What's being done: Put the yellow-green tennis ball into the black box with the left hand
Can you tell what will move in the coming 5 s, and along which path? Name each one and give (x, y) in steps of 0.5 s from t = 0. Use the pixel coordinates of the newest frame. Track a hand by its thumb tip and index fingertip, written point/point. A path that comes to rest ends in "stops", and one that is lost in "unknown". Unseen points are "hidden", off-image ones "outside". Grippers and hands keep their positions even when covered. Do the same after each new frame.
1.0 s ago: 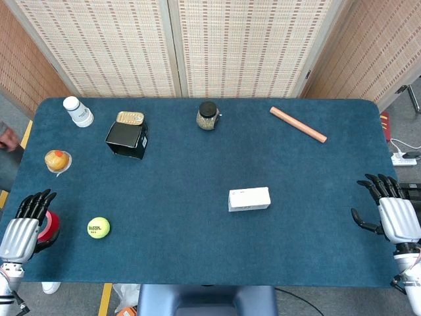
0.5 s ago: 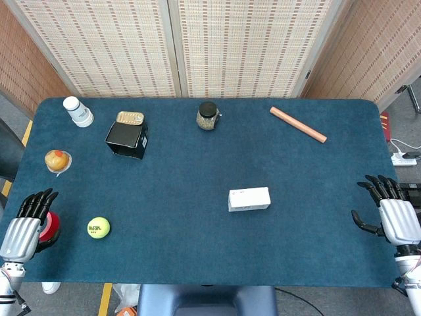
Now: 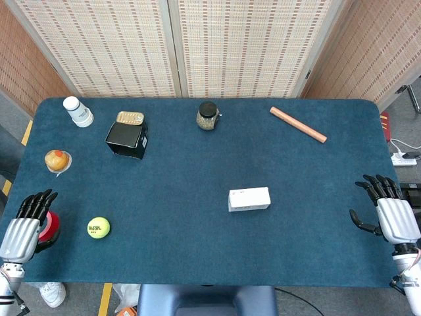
yellow-green tennis ball: (99, 228) (99, 228) (99, 228) (99, 228) (99, 228) (99, 225) (103, 214) (109, 198) (118, 184) (127, 175) (128, 174)
left robot hand: (59, 231)/(57, 193) (57, 227)/(41, 217) (46, 242)/(43, 244) (71, 257)/(68, 260) (91, 256)/(86, 258) (98, 246)/(94, 248) (105, 229)/(100, 231) (115, 211)/(109, 212) (124, 197)/(118, 198) (127, 189)/(121, 189) (132, 186)/(126, 188)

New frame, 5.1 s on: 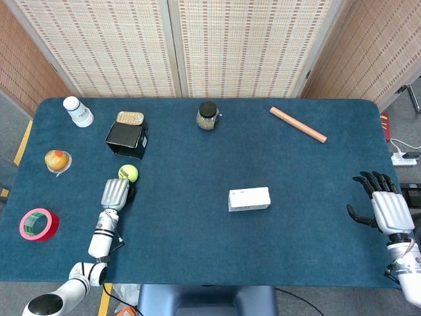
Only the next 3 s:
yellow-green tennis ball: (128, 174) (128, 172) (134, 145) (128, 143) (126, 144) stops
left robot hand: (134, 186)/(128, 188) (131, 182)/(125, 184) (141, 163)/(130, 143) (134, 162)/(122, 142) (128, 163)/(116, 143) (120, 166)/(108, 146) (116, 167)/(106, 149)

